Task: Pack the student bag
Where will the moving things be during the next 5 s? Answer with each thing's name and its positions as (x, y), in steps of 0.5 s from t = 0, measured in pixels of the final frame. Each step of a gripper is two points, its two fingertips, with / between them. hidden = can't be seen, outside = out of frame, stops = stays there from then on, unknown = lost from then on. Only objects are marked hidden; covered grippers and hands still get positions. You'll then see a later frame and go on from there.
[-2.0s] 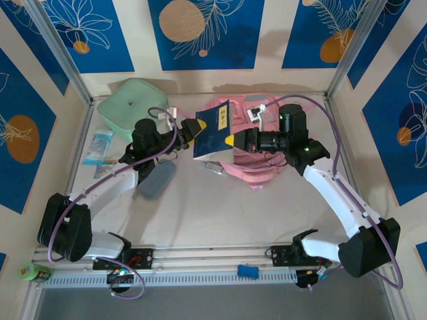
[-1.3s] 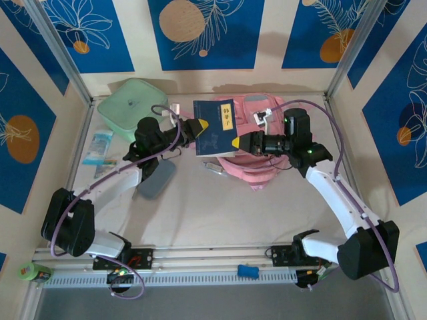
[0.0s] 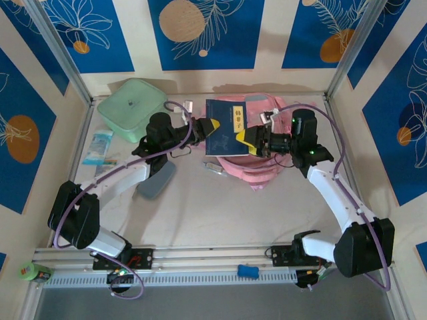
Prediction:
dark blue book: (226, 128) (250, 131) (274, 134) (298, 137) (302, 140) (304, 142) (300, 148) (279, 158) (257, 147) (251, 144) (250, 142)
robot's left gripper: (218, 125)/(219, 124) (219, 127)/(220, 126) (218, 136)/(229, 140) (242, 142)/(252, 154) (249, 144)/(256, 154) (253, 148)/(253, 149) (248, 139)/(248, 140) (246, 126)/(246, 126) (244, 120)/(245, 120) stops
robot's right gripper: (237, 137)/(240, 143) (243, 142)/(243, 143) (280, 139)/(281, 139) (303, 149)/(303, 149) (308, 152)/(308, 152) (307, 152)/(308, 153) (305, 157)/(305, 158) (292, 169)/(292, 170) (264, 153)/(264, 153) (260, 146)/(264, 152) (257, 163)/(258, 166)

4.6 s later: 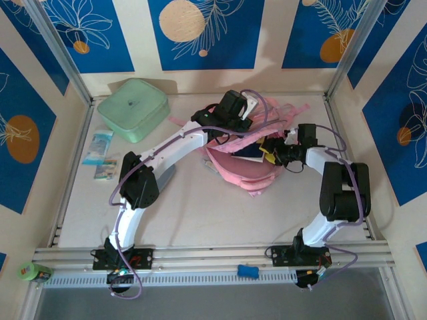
pink backpack: (244, 141) (244, 141) (244, 141) (244, 141) (242, 140) (242, 139) (241, 137) (240, 135) (240, 133) (242, 133) (245, 134)
robot's left gripper: (244, 120)/(245, 121) (244, 120)/(245, 121) (245, 121)/(245, 121) (245, 121)/(246, 121) (221, 114)/(232, 116) (185, 139)/(197, 133) (193, 141)/(203, 135) (204, 137)/(206, 135) (205, 138)/(205, 138) (217, 146)/(217, 145) (217, 147)/(218, 146)
robot's right gripper: (261, 148)/(266, 155) (253, 166)/(254, 166) (264, 149)/(264, 149) (265, 150)/(269, 153) (256, 168)/(262, 172) (234, 179)/(241, 181) (236, 178)/(242, 181) (237, 183)/(243, 186) (249, 166)/(256, 170) (241, 162)/(251, 164) (222, 164)/(231, 167)

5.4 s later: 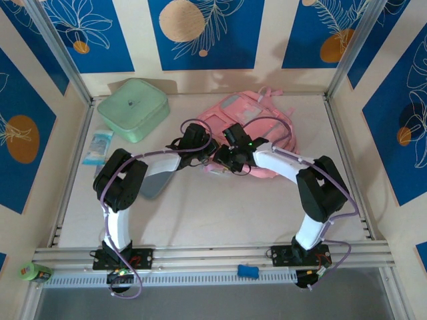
pink backpack: (248, 134) (248, 134) (248, 134) (248, 135) (246, 134) (246, 136) (246, 137) (247, 137) (250, 136) (256, 135) (256, 135)
robot's left gripper: (218, 147)/(218, 146) (217, 147)/(218, 146) (216, 146)/(217, 145) (216, 139)/(216, 138) (212, 122)/(213, 121) (205, 145)/(214, 138) (220, 162)/(228, 153) (225, 158)/(226, 158) (219, 145)/(219, 144) (210, 132)/(213, 130) (202, 148)/(212, 140)
robot's right gripper: (218, 161)/(225, 165) (222, 161)/(222, 162) (236, 170)/(237, 171) (248, 175)/(249, 175) (246, 172)/(247, 173) (239, 173)/(240, 173) (239, 172)/(240, 173) (241, 173)/(242, 174) (264, 171)/(264, 172) (246, 169)/(247, 169) (245, 170)/(245, 171)

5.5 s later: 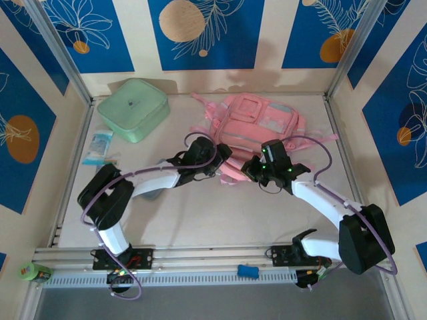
pink backpack: (256, 135) (256, 135) (256, 135) (256, 135) (256, 135) (255, 135) (253, 133) (251, 133) (250, 133) (249, 133) (247, 133)
robot's left gripper: (219, 163)/(229, 153) (224, 161)/(230, 154) (218, 161)/(226, 153) (217, 156)/(228, 148) (218, 158)/(224, 153) (218, 154)/(218, 154) (203, 143)/(203, 143) (187, 126)/(196, 120) (217, 166)/(229, 153) (231, 170)/(239, 158) (229, 162)/(229, 162)
robot's right gripper: (243, 170)/(244, 171) (242, 169)/(242, 169) (241, 169)/(242, 170) (241, 170)/(241, 170) (240, 170)/(241, 170) (248, 170)/(248, 171) (263, 170)/(263, 170) (248, 165)/(249, 166) (245, 165)/(245, 166) (244, 166)/(245, 167) (251, 168)/(251, 169)

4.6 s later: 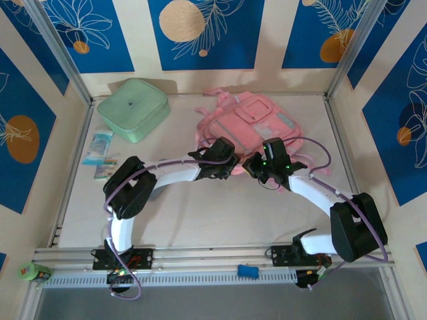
pink backpack: (249, 133) (246, 133) (243, 133) (240, 133) (236, 132) (232, 132) (229, 131) stops
robot's left gripper: (231, 170)/(237, 161) (225, 160)/(226, 160) (217, 151)/(217, 151) (202, 145)/(202, 145) (195, 144)/(198, 141) (207, 135)/(217, 131) (226, 156)/(231, 155) (223, 164)/(226, 164) (222, 155)/(231, 155) (222, 153)/(228, 152) (219, 160)/(221, 159)
robot's right gripper: (245, 166)/(245, 167) (255, 167)/(255, 167) (260, 164)/(260, 165) (261, 159)/(264, 162) (246, 157)/(253, 160) (249, 152)/(256, 160) (249, 147)/(255, 156) (252, 148)/(252, 148) (254, 137)/(254, 137) (243, 144)/(247, 155) (242, 144)/(246, 152)

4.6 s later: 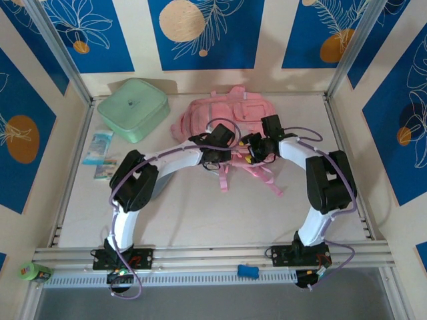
pink backpack: (228, 129) (228, 129) (228, 129) (229, 129) (229, 129) (229, 129) (230, 131) (231, 131) (230, 131) (232, 131) (242, 130)
robot's left gripper: (220, 156)/(225, 155) (219, 159)/(221, 159) (218, 156)/(224, 155) (239, 149)/(246, 148) (237, 151)/(245, 151) (240, 144)/(243, 144) (243, 147)/(243, 147) (234, 149)/(234, 149) (226, 145)/(232, 146) (226, 143)/(226, 143) (211, 142)/(211, 142)
robot's right gripper: (242, 145)/(247, 157) (243, 145)/(246, 150) (248, 143)/(248, 143) (248, 141)/(248, 141) (248, 140)/(248, 140) (249, 138)/(249, 138) (253, 139)/(253, 139) (253, 140)/(253, 141) (251, 140)/(251, 140) (251, 140)/(252, 140) (268, 131)/(268, 132)

